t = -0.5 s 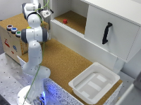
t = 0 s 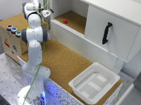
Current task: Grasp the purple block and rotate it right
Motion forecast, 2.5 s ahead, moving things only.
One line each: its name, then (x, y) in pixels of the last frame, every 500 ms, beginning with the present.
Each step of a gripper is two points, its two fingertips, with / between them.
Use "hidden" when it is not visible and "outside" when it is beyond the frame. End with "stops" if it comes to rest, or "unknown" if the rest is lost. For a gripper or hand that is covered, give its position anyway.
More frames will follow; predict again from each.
gripper: (40, 21)/(37, 23) (38, 20)/(36, 21) (37, 19)/(34, 19) (37, 20)/(34, 20) (36, 23)/(35, 22) (38, 22)/(35, 20)

